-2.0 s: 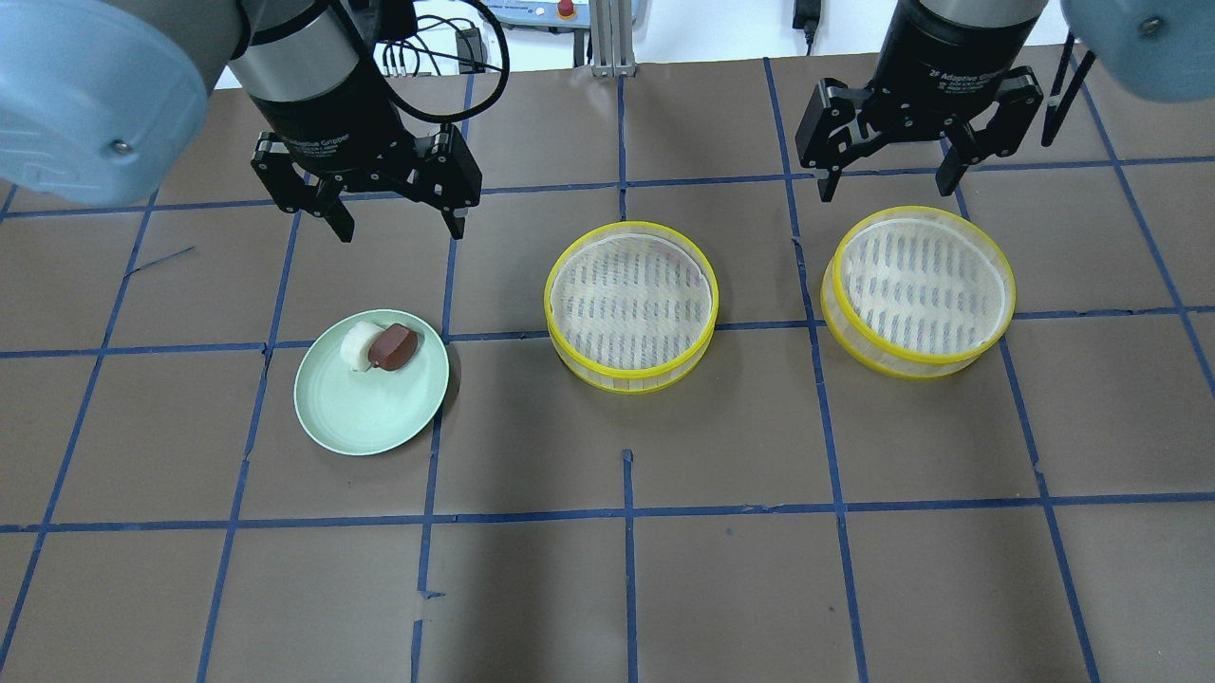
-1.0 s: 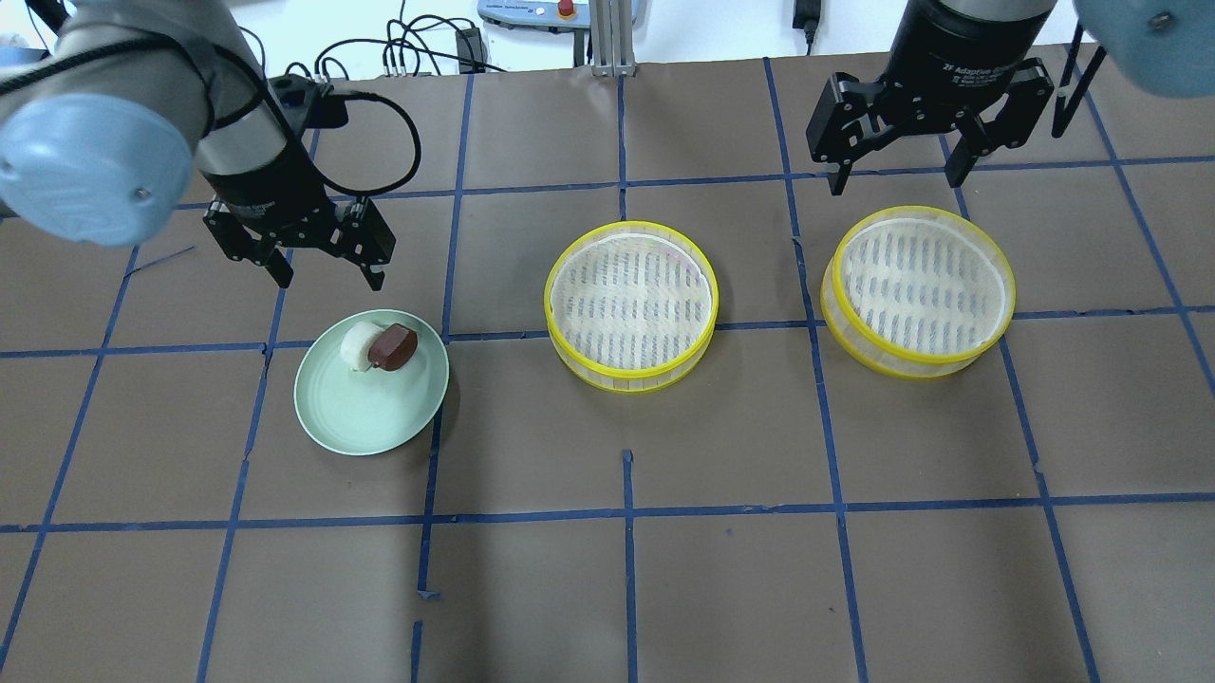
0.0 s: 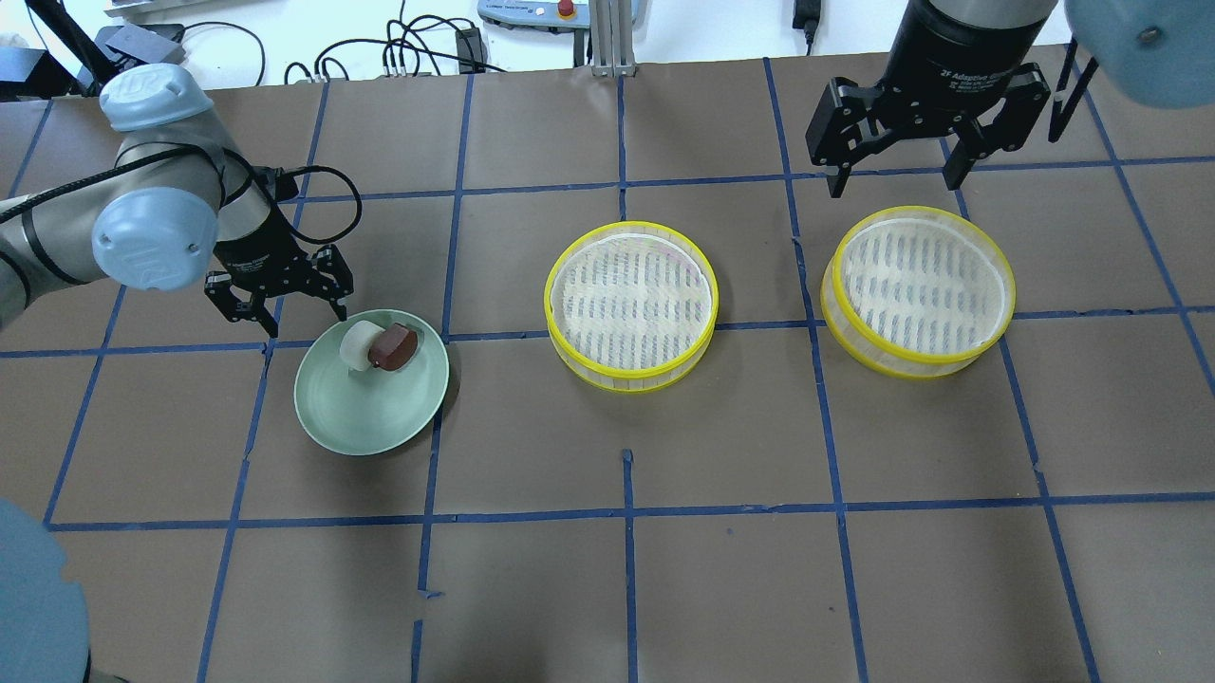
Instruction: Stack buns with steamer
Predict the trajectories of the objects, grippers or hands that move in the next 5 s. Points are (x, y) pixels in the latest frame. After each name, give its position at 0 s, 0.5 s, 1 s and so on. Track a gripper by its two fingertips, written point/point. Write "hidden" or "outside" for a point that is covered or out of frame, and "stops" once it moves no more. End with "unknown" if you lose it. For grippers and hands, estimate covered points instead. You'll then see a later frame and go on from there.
white bun: (359, 345) (359, 345) (357, 345) (351, 341) (335, 323) (472, 291) (555, 271) (610, 261) (612, 270) (614, 280) (615, 285)
yellow-rimmed steamer tray: (919, 290) (919, 290) (919, 290) (919, 290) (919, 290) (919, 291) (922, 294) (898, 287) (821, 262) (744, 237) (692, 231)
robot's left gripper: (309, 337)/(359, 317) (330, 346)/(371, 327) (339, 352)/(373, 336) (345, 337)/(350, 335) (346, 303)/(350, 302) (471, 283)/(474, 280) (589, 258)/(592, 252) (586, 283)/(610, 228) (541, 298)/(583, 241) (413, 314)/(481, 295) (346, 315)/(415, 329)
robot's right gripper: (838, 188)/(945, 181) (853, 180)/(957, 170) (970, 170)/(1070, 158) (1055, 175)/(1143, 163) (1003, 241)/(1075, 233) (986, 284)/(1043, 279) (997, 293)/(1021, 291) (1018, 268)/(1025, 268) (1001, 207)/(1008, 207) (862, 205)/(870, 206) (755, 248)/(763, 250)

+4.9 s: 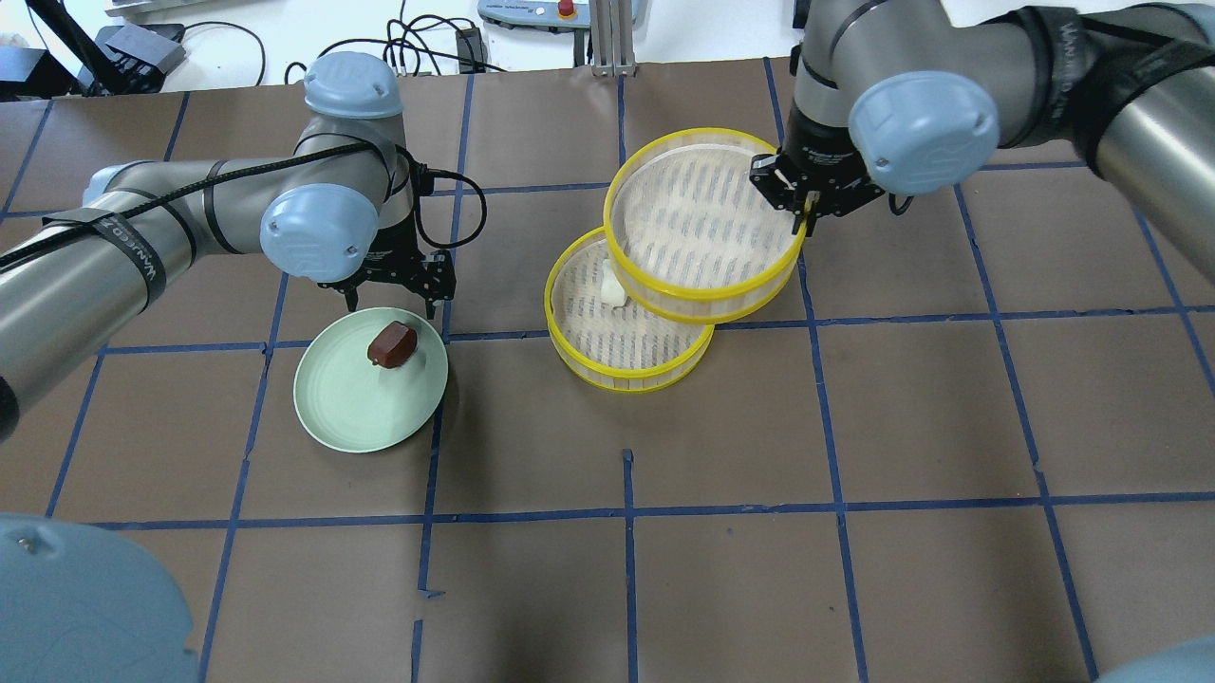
brown bun: (393, 345) (390, 347) (389, 349) (392, 335) (452, 323) (501, 283) (594, 287) (623, 313) (634, 326) stops
yellow-rimmed steamer tray: (702, 224) (638, 267) (628, 279) stops
robot's left gripper: (348, 311)/(417, 324) (354, 345)/(418, 361) (366, 351)/(412, 362) (380, 345)/(392, 346) (447, 332)/(456, 329) (530, 263)/(536, 253) (595, 251)/(607, 223) (566, 240)/(603, 167) (465, 196)/(533, 136) (314, 190)/(412, 177) (303, 202)/(403, 197)
robot's right gripper: (769, 241)/(777, 243) (720, 272)/(727, 273) (718, 281)/(725, 281) (715, 285)/(727, 286) (714, 247)/(776, 252) (831, 191)/(924, 191) (870, 202)/(977, 200) (854, 205)/(962, 203) (861, 195)/(969, 191) (865, 193)/(971, 188) (870, 190)/(976, 184)

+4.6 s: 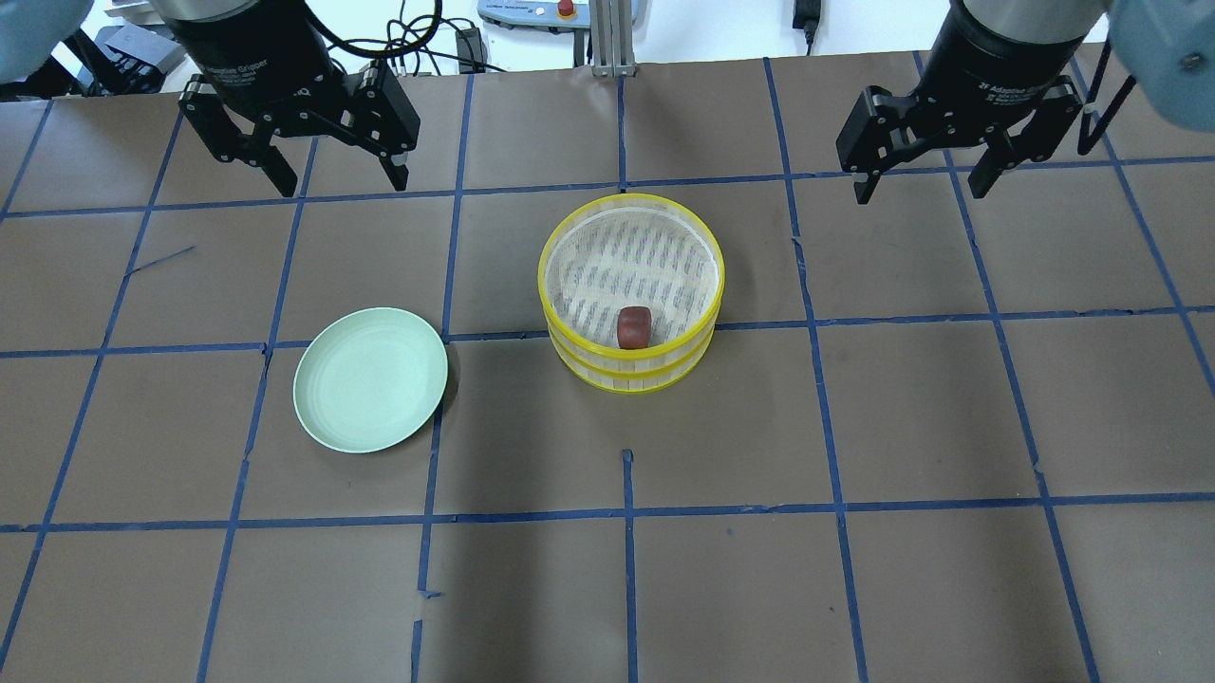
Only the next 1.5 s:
robot's left gripper: (301, 190)/(401, 182) (304, 211)/(404, 206) (303, 224)/(402, 219) (303, 228)/(402, 223)

